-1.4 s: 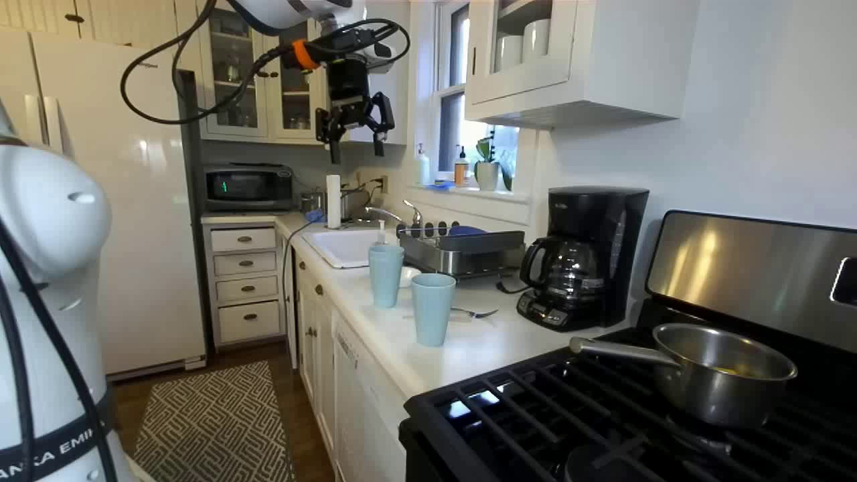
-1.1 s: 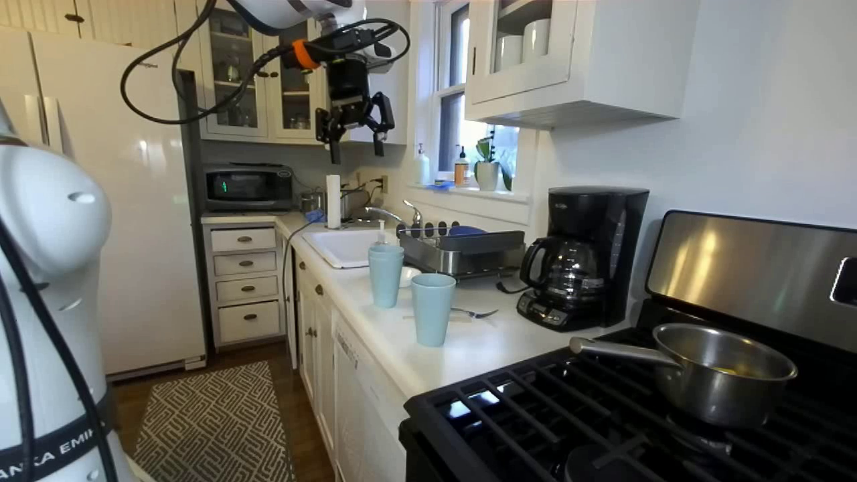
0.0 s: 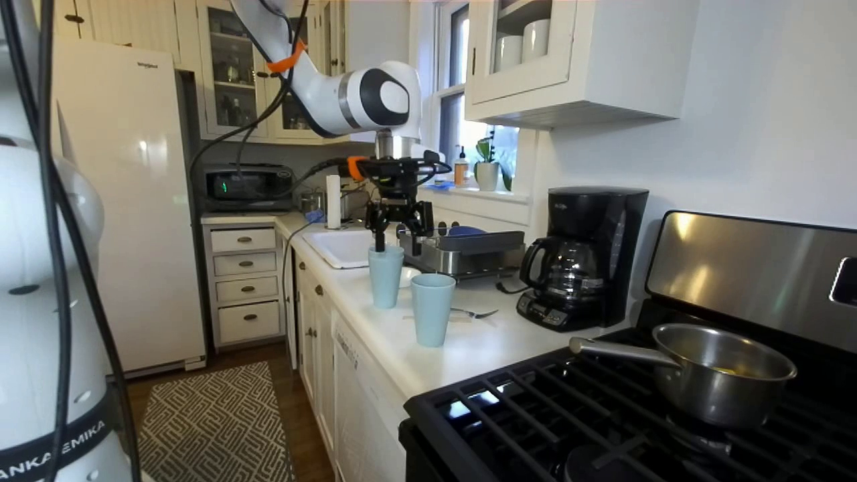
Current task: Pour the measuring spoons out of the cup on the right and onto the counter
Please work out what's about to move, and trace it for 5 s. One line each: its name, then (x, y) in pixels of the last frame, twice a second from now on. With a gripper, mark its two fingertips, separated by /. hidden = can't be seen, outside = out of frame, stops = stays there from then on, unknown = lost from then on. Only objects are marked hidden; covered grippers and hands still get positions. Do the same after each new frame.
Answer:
light blue cup: (433, 309) (433, 309) (433, 309) (438, 304) (445, 268) (463, 240) (459, 229) (458, 232) (455, 253) hidden hidden
gripper: (417, 254)/(383, 251) (430, 277)/(398, 272) (429, 286)/(415, 284) (426, 284)/(425, 283) (440, 245)/(439, 244) (461, 221)/(460, 219) (454, 213)/(454, 211) (453, 213)/(453, 212) (453, 230)/(454, 228) stops

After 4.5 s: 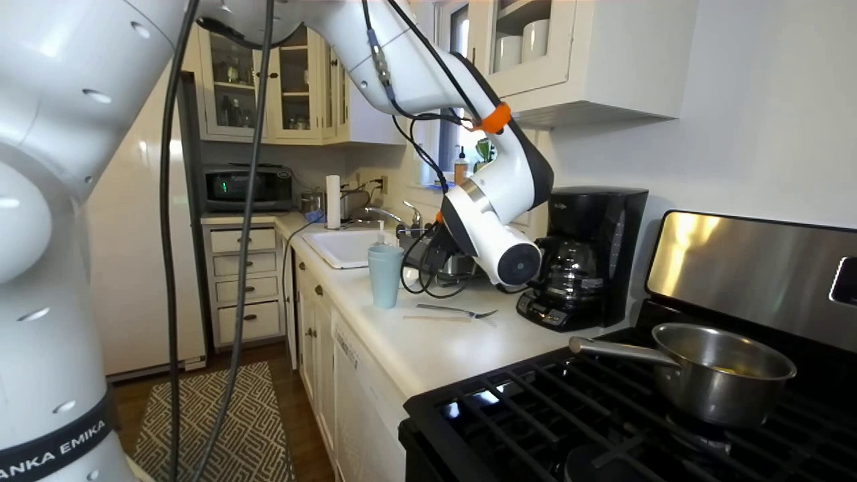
light blue cup: hidden hidden hidden hidden hidden (456, 249) (456, 278) (456, 292) (454, 305) (456, 318) (455, 318)
gripper: (462, 225)/(462, 224) (460, 226)/(460, 225) (456, 232)/(457, 230) (462, 224)/(462, 222) (463, 218)/(463, 216) (455, 227)/(455, 226) (452, 260)/(451, 259) (453, 268)/(452, 267) (451, 278)/(450, 277) (459, 293)/(453, 289) (448, 271)/(435, 260)

